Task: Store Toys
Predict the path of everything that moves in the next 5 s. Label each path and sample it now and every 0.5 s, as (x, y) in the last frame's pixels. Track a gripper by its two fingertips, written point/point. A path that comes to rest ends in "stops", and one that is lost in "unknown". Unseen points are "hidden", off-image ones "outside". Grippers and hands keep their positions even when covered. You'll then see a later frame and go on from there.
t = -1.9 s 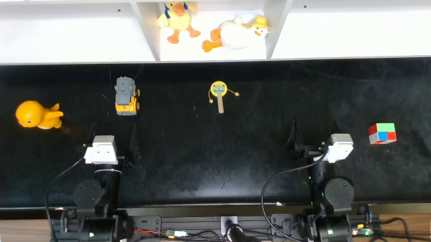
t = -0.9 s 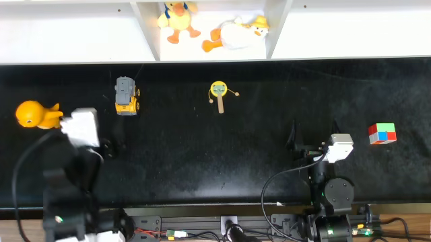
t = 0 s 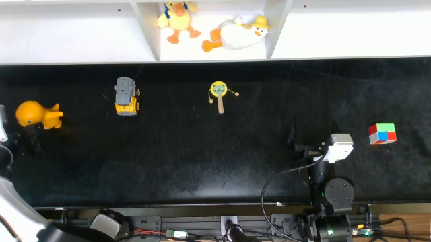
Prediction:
orange dinosaur toy: (38, 115) (34, 110) (22, 99) (32, 51) (37, 43) stops
robot's left gripper: (2, 132)/(39, 124) (22, 119)/(41, 117) (14, 103)/(22, 102) (30, 52)/(39, 50) (30, 54)/(38, 51) (30, 48)/(38, 46) (26, 47)/(34, 44) (31, 44)/(39, 41) (22, 46)/(52, 34) (23, 49)/(56, 36) (23, 66)/(60, 54)

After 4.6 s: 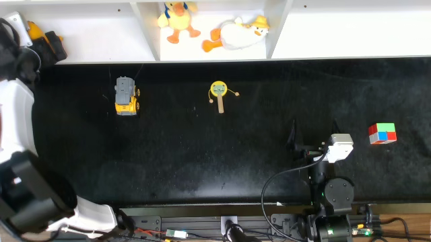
grey and yellow toy truck: (127, 96) (127, 96) (127, 96) (127, 96) (124, 83) (120, 70) (119, 56) (118, 40) (118, 34) stops
robot's left gripper: (23, 51)/(56, 38) (42, 81)/(79, 71) (106, 103)/(140, 101) (110, 101)/(140, 98) (114, 98)/(130, 96) (109, 75)/(127, 73) (107, 52)/(124, 50) (105, 37)/(127, 34) (89, 61)/(124, 55) (78, 100)/(119, 99) (99, 123)/(136, 125)

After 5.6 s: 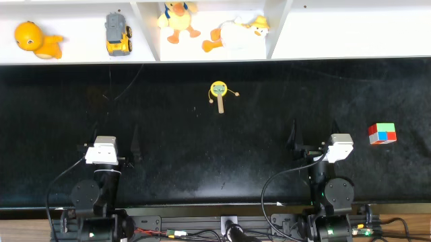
yellow rattle drum: (220, 95) (220, 95) (220, 95) (220, 95) (220, 95) hidden hidden hidden hidden (300, 29) (295, 30)
robot's right gripper: (297, 120)/(334, 120) (282, 121)/(319, 125) (237, 117)/(270, 122) (215, 108)/(246, 112) (209, 103)/(239, 105) (212, 108)/(237, 107) (222, 108)/(224, 108) (272, 124)/(275, 125) (316, 90)/(319, 90) (304, 45)/(308, 44) (289, 44)/(299, 42)

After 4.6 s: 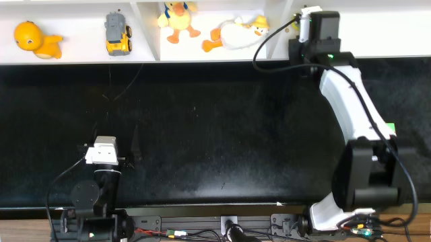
yellow rattle drum: (300, 29) (293, 30) stops
multicoloured puzzle cube: (382, 133) (382, 133) (382, 133) hidden hidden hidden (382, 133) (382, 133) (381, 133) (379, 134) (377, 124)
robot's right gripper: (299, 42)/(303, 41) (285, 45)/(304, 40) (293, 72)/(328, 65) (323, 119)/(362, 123) (361, 150)/(399, 168) (381, 149)/(422, 161) (380, 150)/(417, 148) (372, 135)/(404, 131) (367, 138)/(398, 136) (371, 134)/(390, 133) (371, 123)/(388, 122)

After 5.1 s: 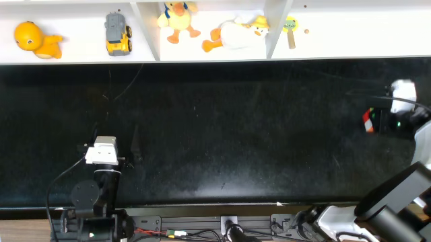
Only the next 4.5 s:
multicoloured puzzle cube: (376, 120) (390, 92) (399, 61) (382, 43) (373, 38) stops
robot's right gripper: (373, 114)/(391, 112) (384, 88)/(403, 85) (398, 53)/(418, 51) (374, 36)/(392, 34) (365, 30)/(399, 28) (366, 70)/(403, 72) (320, 91)/(358, 91) (308, 115)/(345, 120) (310, 119)/(347, 123) (310, 118)/(347, 122)

